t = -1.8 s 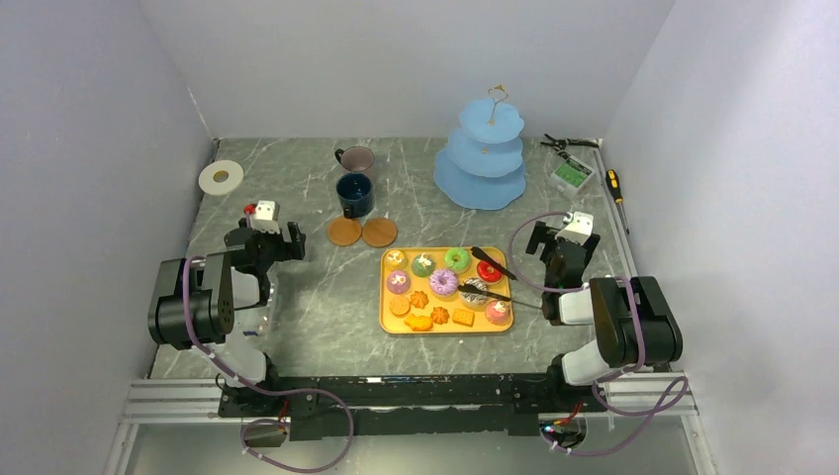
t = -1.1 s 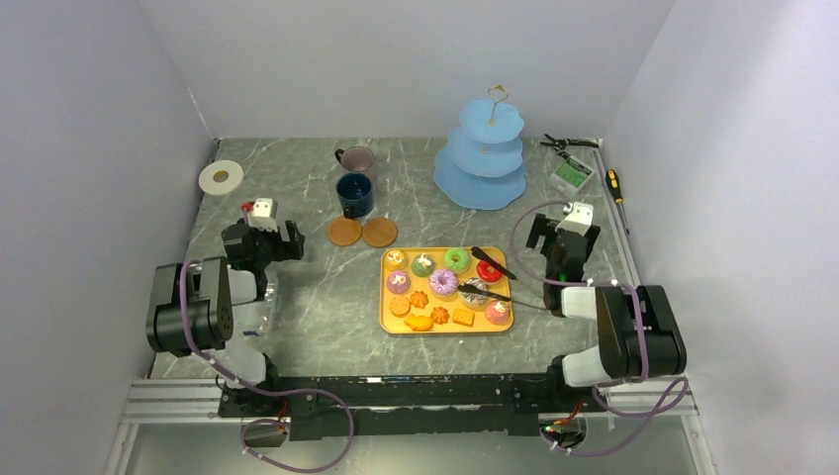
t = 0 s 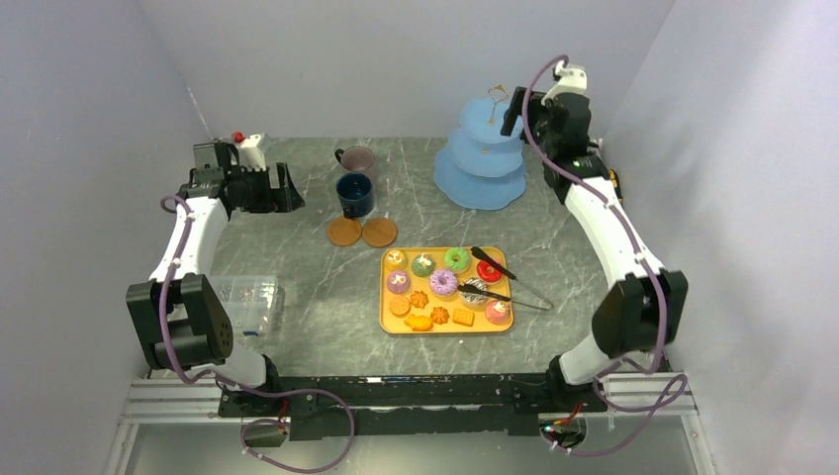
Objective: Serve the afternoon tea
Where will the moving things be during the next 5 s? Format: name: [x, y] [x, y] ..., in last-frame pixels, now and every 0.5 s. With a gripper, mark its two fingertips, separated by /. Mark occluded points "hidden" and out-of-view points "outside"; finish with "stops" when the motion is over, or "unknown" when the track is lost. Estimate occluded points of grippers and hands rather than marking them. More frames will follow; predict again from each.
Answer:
blue three-tier cake stand: [482, 157] [482, 157] [476, 160] [469, 162] [456, 170] [447, 175] stops
black-tipped metal tongs: [503, 283] [503, 283] [503, 283] [503, 283] [503, 283] [503, 283] [503, 283] [503, 283] [503, 283] [505, 281] [508, 260]
robot's left gripper: [275, 203]/[303, 202] [279, 205]/[308, 206] [285, 200]/[313, 203] [293, 201]/[319, 205] [297, 204]/[324, 210] [302, 211]/[328, 219] [365, 222]/[379, 249] [452, 232]/[451, 264] [482, 236]/[477, 267] [485, 255]/[481, 268] [483, 258]/[482, 258]
robot's right gripper: [506, 114]/[545, 120] [481, 115]/[513, 115] [481, 108]/[494, 107] [476, 110]/[478, 110] [450, 125]/[452, 124] [433, 141]/[464, 129] [471, 166]/[511, 160] [537, 190]/[577, 205] [542, 215]/[582, 229] [543, 222]/[584, 236] [539, 221]/[580, 234]

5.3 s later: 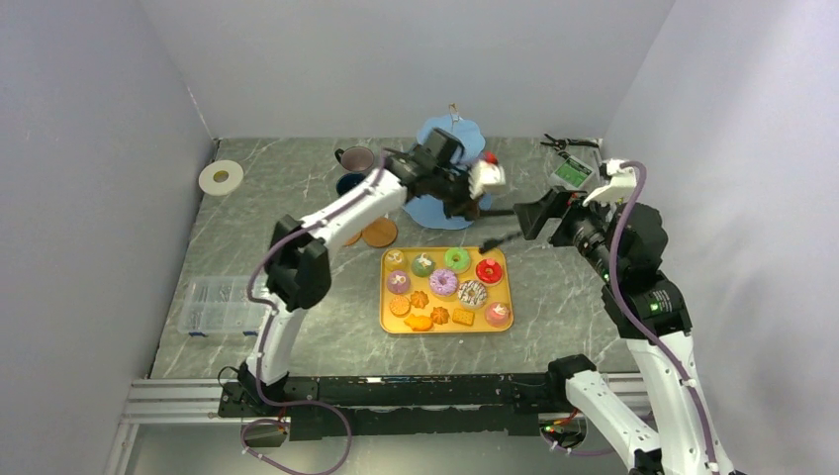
black-tipped metal tongs: [507, 224] [445, 143] [446, 160] [451, 175] [453, 181] stops
robot's left gripper: [478, 214]/[478, 214] [402, 155]/[403, 155] [404, 174]/[404, 174] [410, 182]/[410, 182] [410, 185]/[410, 186] [410, 183]/[410, 184] [409, 186]/[409, 186] stops
robot's right gripper: [516, 204]/[554, 205] [467, 207]/[479, 185] [455, 203]/[457, 173] [457, 192]/[462, 159] [453, 188]/[456, 154] [443, 190]/[441, 157] [444, 191]/[439, 159] [447, 200]/[436, 161] [443, 197]/[432, 163] stops

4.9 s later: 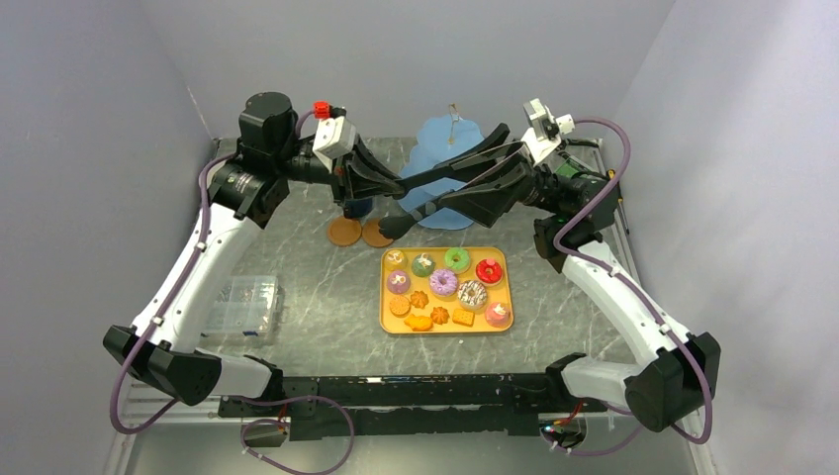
black-tipped metal tongs: [451, 182] [456, 183] [467, 191] [470, 193] [465, 188] [464, 192] [458, 192] [453, 194] [447, 196] [457, 201] [469, 207]
robot's left gripper: [405, 188]/[404, 188] [407, 171]/[401, 214] [390, 165]/[391, 213] [433, 186]/[424, 237] [457, 190]/[444, 242] [464, 195]/[450, 246] [454, 165]/[453, 221] [466, 147]/[470, 202] [471, 161]/[472, 217] [472, 177]/[467, 233] [439, 153]/[448, 207]
robot's right gripper: [440, 197]/[434, 168] [437, 192]/[436, 172] [462, 198]/[475, 179] [448, 198]/[460, 183] [441, 198]/[452, 182] [439, 200]/[451, 183] [438, 199]/[450, 182] [433, 199]/[446, 181] [427, 200]/[440, 183] [429, 199]/[441, 182] [453, 210]/[471, 195]

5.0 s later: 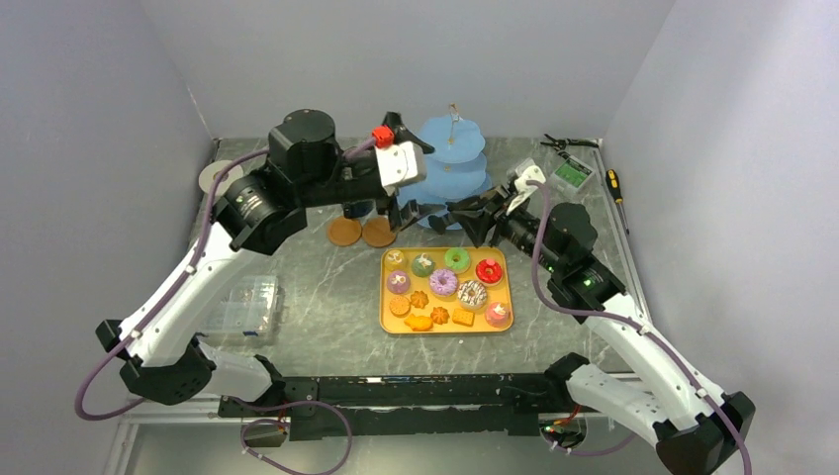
black-tipped metal tongs: [469, 207] [488, 241] [475, 244] [471, 245] [469, 247] [467, 248] [486, 226] [512, 206] [502, 190] [497, 183] [497, 186]
green donut: [458, 260] [458, 260] [458, 260] [458, 260] [458, 260] [458, 259] [469, 239] [496, 220] [487, 203] [481, 194] [478, 193]
robot's left gripper: [434, 151]/[445, 204] [380, 158]/[403, 197] [369, 163]/[395, 198] [353, 167]/[382, 195] [354, 165]/[382, 193] stops
robot's right gripper: [454, 211]/[473, 197] [473, 237]/[495, 227] [460, 238]/[483, 229] [453, 247]/[477, 238] [452, 246]/[476, 238] [455, 243]/[472, 237] [464, 224]/[482, 219] [502, 202]/[520, 201] [491, 183]/[508, 182] [484, 172]/[500, 172] [479, 181]/[503, 181]

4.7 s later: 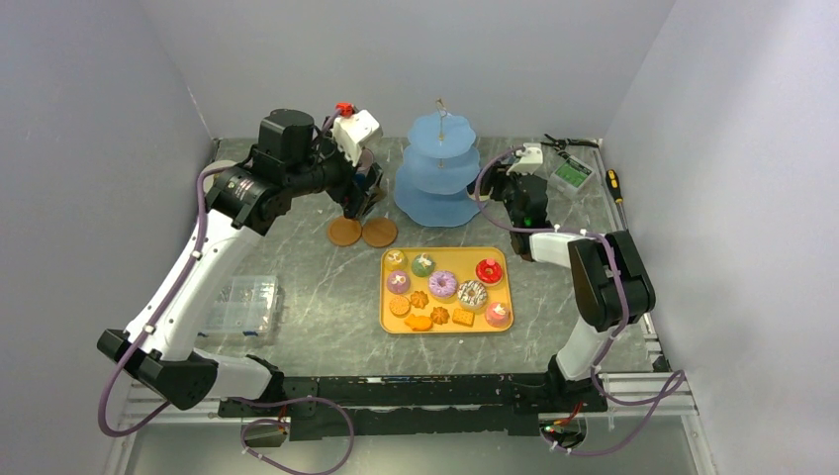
black-tipped metal tongs: [496, 181] [498, 189] [505, 208] [506, 239] [505, 257] [500, 260] [499, 260] [498, 261] [498, 257] [513, 202] [507, 186]
red donut: [489, 272] [489, 272] [489, 272] [489, 272] [489, 272] [489, 273] [489, 272] [486, 273] [486, 265] [498, 213] [496, 197]
robot's right gripper: [481, 171]/[503, 170] [485, 182]/[510, 182] [490, 202]/[512, 201] [490, 231]/[514, 230] [495, 251]/[520, 252] [489, 253]/[514, 253] [490, 251]/[516, 251] [489, 255]/[514, 254] [490, 253]/[509, 252] [500, 199]/[519, 200] [497, 181]/[515, 182]

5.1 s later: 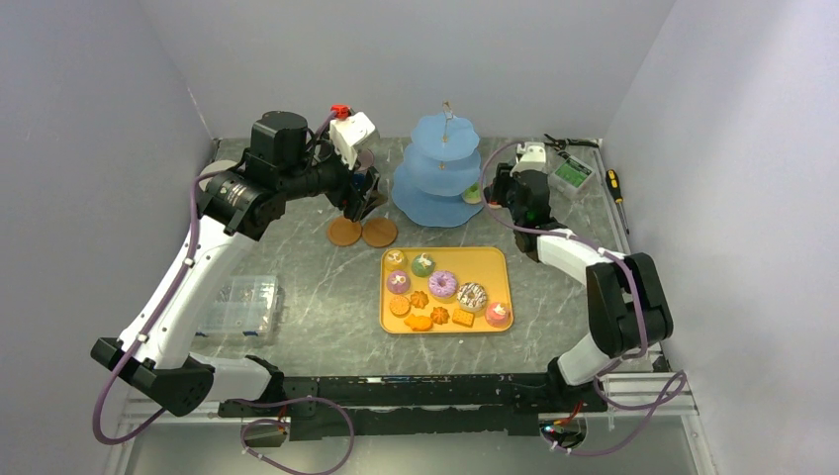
black-tipped metal tongs: [506, 184] [502, 173] [496, 185] [484, 191] [472, 196] [462, 201] [465, 205] [447, 227] [460, 253] [460, 271] [460, 272]
red donut: [496, 196] [490, 184] [481, 194] [469, 200] [458, 206] [447, 210] stops
robot's right gripper: [496, 179]/[513, 180] [490, 167]/[507, 167] [483, 182]/[501, 182] [463, 198]/[480, 197] [449, 199]/[466, 198] [448, 195]/[474, 195] [453, 199]/[475, 198] [435, 223]/[455, 220] [452, 251]/[473, 246] [448, 269]/[472, 261] [446, 275]/[466, 266]

